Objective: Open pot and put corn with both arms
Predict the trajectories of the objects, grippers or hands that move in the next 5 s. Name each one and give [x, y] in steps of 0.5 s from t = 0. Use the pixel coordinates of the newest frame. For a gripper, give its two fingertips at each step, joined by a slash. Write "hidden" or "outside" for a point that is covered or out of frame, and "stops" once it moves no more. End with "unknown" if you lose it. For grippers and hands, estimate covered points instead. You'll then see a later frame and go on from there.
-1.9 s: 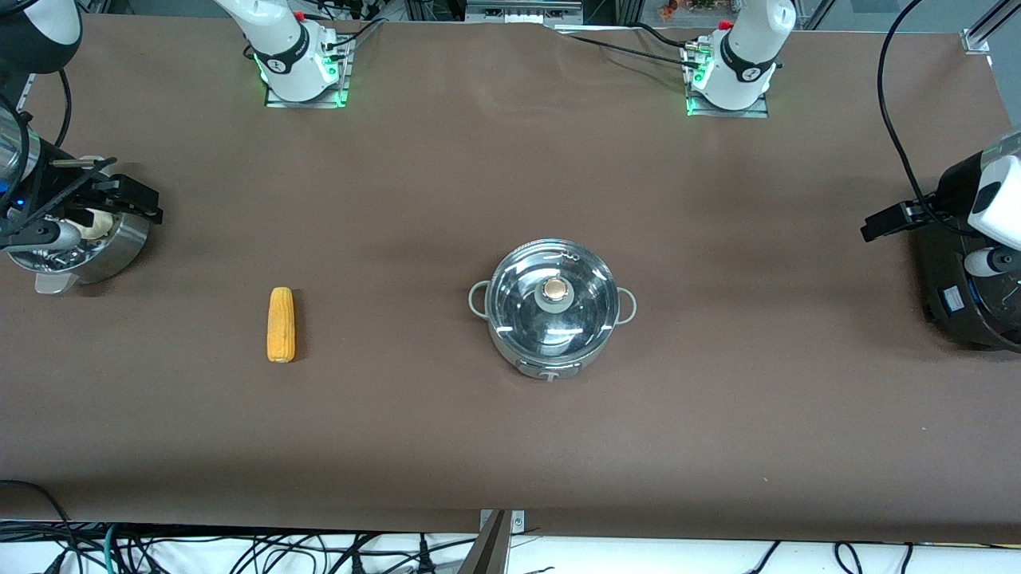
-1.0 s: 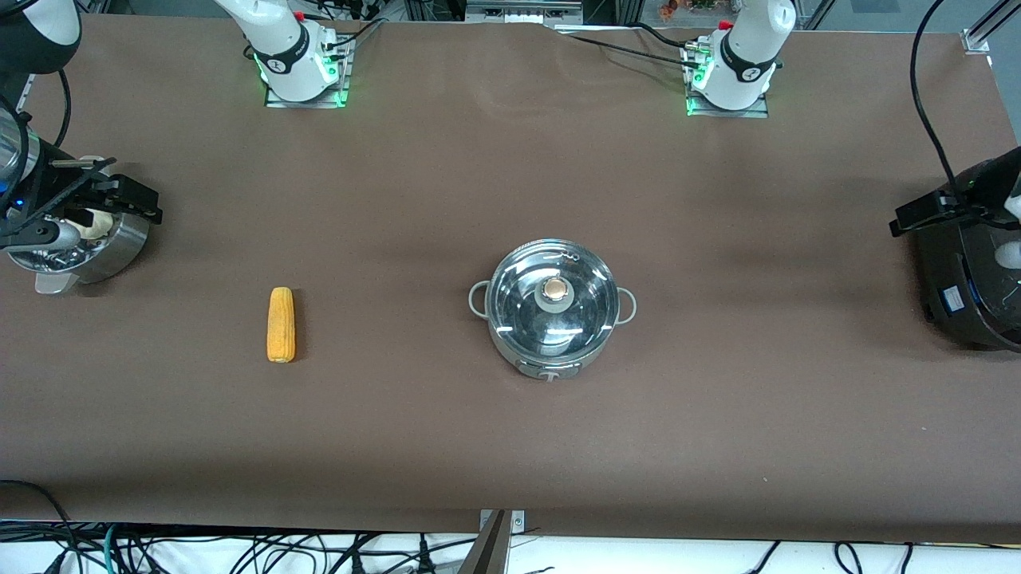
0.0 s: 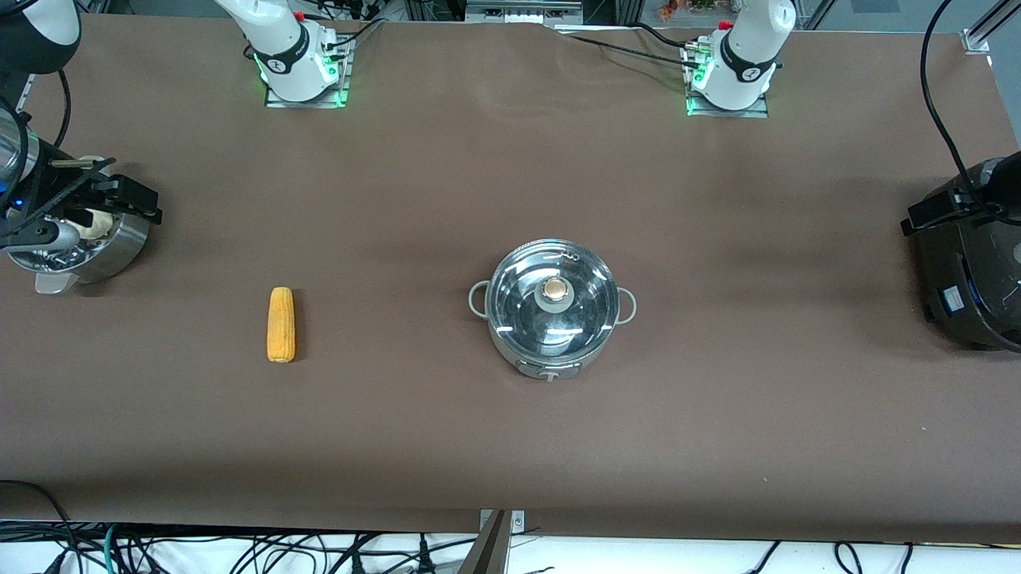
robot's left gripper: [906, 228]/[969, 220] [906, 228]/[969, 220] [906, 228]/[969, 220] [906, 228]/[969, 220] [898, 229]/[961, 222] [837, 232]/[892, 222] [712, 247]/[767, 243] [589, 255]/[642, 260] [558, 279]/[608, 285] [546, 291]/[595, 295] [542, 291]/[589, 293]
robot's right gripper: [93, 221]/[156, 218] [93, 221]/[156, 218] [90, 221]/[153, 219] [89, 221]/[153, 219] [89, 221]/[152, 219] [85, 223]/[149, 221] [103, 252]/[163, 249] [156, 315]/[208, 313] [216, 334]/[261, 331] [242, 330]/[285, 326] [250, 330]/[291, 325]

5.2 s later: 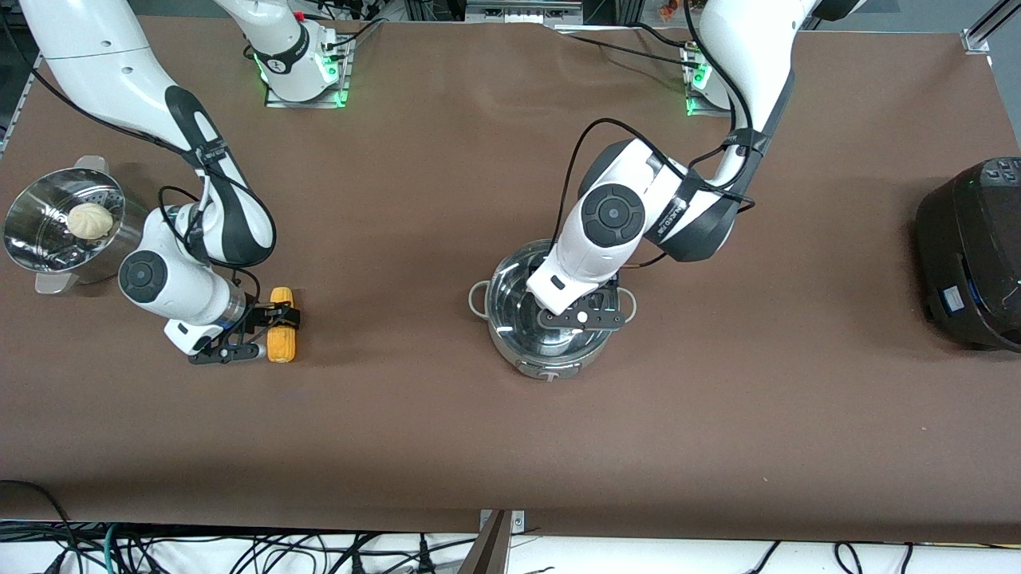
yellow corn cob: [281, 324] [281, 324] [284, 327] [258, 321] [242, 309] [287, 291] [418, 271] [493, 272] [525, 283] [557, 295] [561, 299]
glass lid with knob: [554, 298] [554, 298] [554, 298] [554, 298] [577, 304] [621, 316] [718, 323] [765, 326] [772, 331] [779, 337] [780, 338]
robot's left gripper: [541, 291]/[586, 292] [539, 293]/[583, 293] [541, 293]/[569, 294] [542, 294]/[568, 294] [558, 296]/[584, 296] [601, 308]/[629, 306] [716, 322]/[745, 321] [789, 322]/[815, 323] [792, 331]/[816, 332] [778, 337]/[809, 338] [805, 339]/[850, 338]
robot's right gripper: [253, 329]/[293, 324] [263, 329]/[293, 325] [273, 331]/[293, 328] [250, 324]/[265, 322] [218, 311]/[234, 309] [270, 299]/[287, 297] [409, 265]/[426, 265] [529, 278]/[543, 278] [555, 290]/[569, 290] [553, 291]/[573, 291] [534, 290]/[580, 288]

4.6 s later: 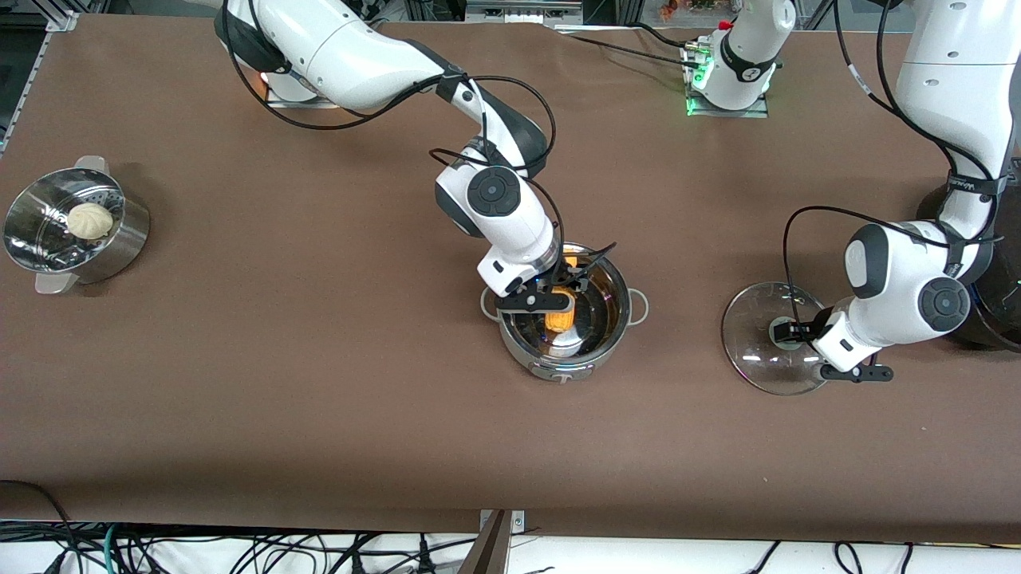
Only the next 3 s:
robot's left gripper: [779, 338]/[813, 339] [815, 335]/[862, 333] [874, 255]/[931, 252] [914, 231]/[981, 226] [886, 218]/[954, 217] stops
robot's right gripper: [551, 292]/[574, 292] [529, 290]/[576, 287] [392, 307]/[448, 296] [232, 277]/[294, 272] [161, 264]/[224, 269] [109, 206]/[174, 216] [120, 191]/[183, 201]

